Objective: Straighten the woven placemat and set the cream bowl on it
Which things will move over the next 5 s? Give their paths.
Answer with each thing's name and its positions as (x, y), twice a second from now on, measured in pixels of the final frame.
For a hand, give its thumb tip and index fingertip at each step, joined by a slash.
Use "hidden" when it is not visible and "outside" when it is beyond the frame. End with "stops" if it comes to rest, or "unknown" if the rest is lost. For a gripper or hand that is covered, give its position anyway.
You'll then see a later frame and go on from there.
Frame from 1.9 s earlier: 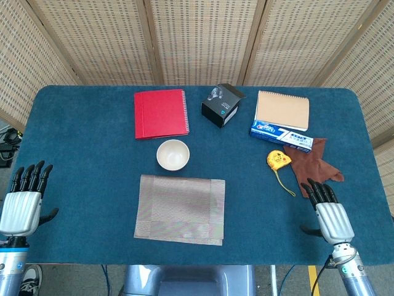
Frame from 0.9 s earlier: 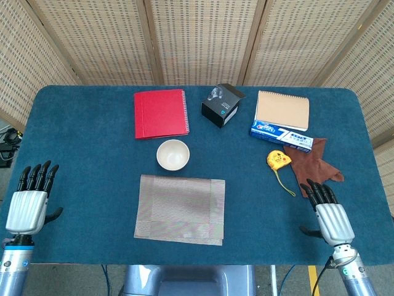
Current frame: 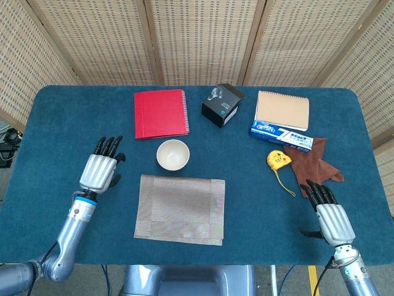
cream bowl: (173, 155) (173, 155) (174, 155) (179, 154) (160, 148) (112, 150) (74, 157) (62, 164) (58, 168) stops
left robot hand: (119, 176)/(124, 159) (147, 170)/(153, 156) (165, 164)/(171, 154) (172, 164)/(177, 156) (152, 160)/(157, 151) (107, 166)/(110, 156) (71, 175)/(72, 165) (62, 184)/(62, 169) (66, 185)/(66, 158) (95, 195)/(100, 169) (119, 217)/(126, 200)
right robot hand: (300, 229)/(301, 186) (303, 226)/(306, 182) (307, 223)/(312, 178) (308, 221)/(313, 177) (307, 221)/(312, 177) (302, 226)/(305, 183) (299, 229)/(301, 185) stops

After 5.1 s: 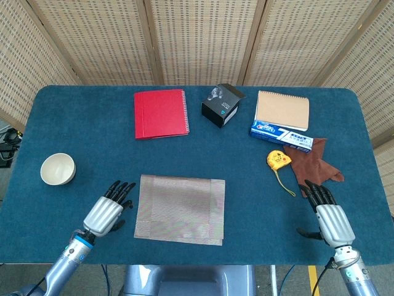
woven placemat: (180, 209) (180, 209) (180, 209) (180, 209) (180, 209) (180, 209) (180, 209) (178, 205) (177, 199) (180, 187) (182, 182)
left robot hand: (124, 221)/(131, 207) (130, 236)/(140, 223) (130, 236)/(137, 226) (134, 235)/(140, 226) (137, 233)/(141, 226) (138, 231)/(140, 227) (137, 214)/(140, 209) (141, 172)/(144, 165) (152, 131)/(155, 124) (153, 136)/(156, 105) (141, 144)/(143, 104)
right robot hand: (298, 230)/(300, 186) (298, 229)/(300, 185) (299, 229)/(300, 185) (299, 229)/(300, 185) (299, 229)/(300, 185) (299, 230)/(300, 185) (299, 229)/(302, 185) (305, 223)/(311, 179) (310, 217)/(318, 173) (309, 217)/(316, 173) (305, 220)/(310, 176)

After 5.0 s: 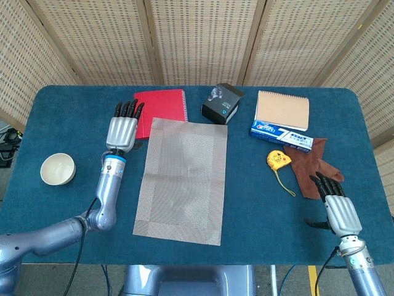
left robot hand: (141, 144)/(143, 104) (80, 181)/(77, 139) (47, 211)/(36, 168) (33, 219)/(19, 177) (32, 218)/(17, 177) (34, 217)/(19, 177) (34, 217)/(20, 177) (35, 217)/(21, 177) (36, 218)/(22, 177) stops
right robot hand: (305, 220)/(310, 176) (297, 228)/(297, 184) (285, 234)/(281, 193) (252, 250)/(240, 211) (216, 258)/(199, 223) (211, 250)/(195, 217) (217, 245)/(204, 211) (219, 242)/(207, 210) (219, 240)/(205, 211) (211, 240)/(199, 214) (204, 236)/(195, 213)

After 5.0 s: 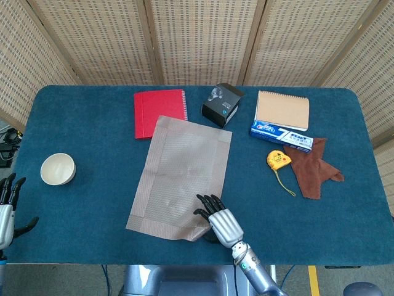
woven placemat: (181, 179) (182, 181) (184, 185) (192, 189) (202, 191) (218, 187) (230, 183) (233, 182) (238, 187) stops
left robot hand: (38, 218)/(25, 179) (38, 218)/(26, 179) (39, 218)/(27, 179) (39, 218)/(28, 179) (40, 218)/(29, 179) (42, 218)/(31, 179) (43, 218)/(33, 180) (43, 218)/(33, 180) (44, 217)/(34, 179) (66, 202)/(63, 162) (102, 182)/(110, 146)
right robot hand: (204, 236)/(195, 213) (205, 232)/(199, 217) (209, 233)/(205, 224) (224, 231)/(220, 223) (245, 223)/(242, 214) (271, 203)/(268, 194) (289, 189)/(284, 179) (291, 180)/(286, 170) (299, 187)/(306, 152) (301, 204)/(308, 167) (307, 201)/(317, 164)

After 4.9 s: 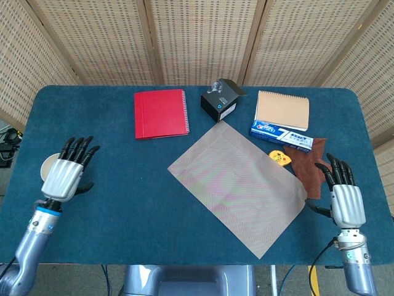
woven placemat: (238, 187) (238, 187) (238, 187) (238, 187) (241, 187) (243, 187) (242, 187) (239, 188) (232, 190) (215, 196) (205, 204)
left robot hand: (92, 184)/(98, 147) (138, 176)/(152, 144) (162, 175)/(177, 147) (173, 173)/(184, 151) (178, 169)/(187, 151) (180, 167)/(186, 153) (178, 166)/(183, 156) (174, 167)/(179, 157) (165, 172)/(170, 162) (147, 180)/(152, 170) (137, 200)/(143, 191)
right robot hand: (306, 201)/(316, 164) (312, 202)/(322, 162) (313, 198)/(326, 159) (313, 198)/(327, 158) (313, 197)/(327, 158) (312, 197)/(327, 158) (311, 198)/(326, 159) (310, 199)/(323, 160) (307, 202)/(318, 162) (303, 205)/(312, 166) (299, 209)/(307, 170)

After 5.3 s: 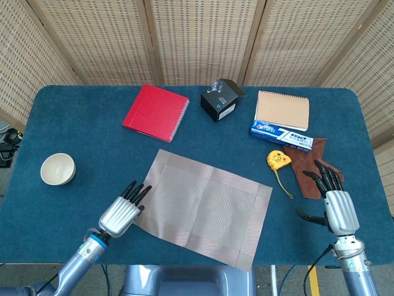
cream bowl: (58, 169) (58, 169) (58, 169) (58, 169) (58, 169) (58, 169) (58, 169) (58, 168) (63, 166) (86, 165) (127, 166)
woven placemat: (203, 209) (203, 214) (202, 218) stops
left robot hand: (137, 217)/(143, 208) (140, 234)/(147, 226) (139, 246)/(148, 239) (134, 255)/(155, 236) (115, 239)/(135, 210) (85, 211)/(93, 180) (46, 197)/(49, 171) (55, 190)/(57, 172) (62, 185)/(64, 176) (78, 184)/(80, 177) (116, 184)/(119, 178)
right robot hand: (297, 210)/(304, 172) (296, 211)/(303, 173) (296, 212)/(302, 173) (295, 213)/(301, 174) (293, 215)/(298, 176) (290, 217)/(295, 179) (289, 218)/(293, 180) (289, 218)/(293, 180) (291, 218)/(295, 180) stops

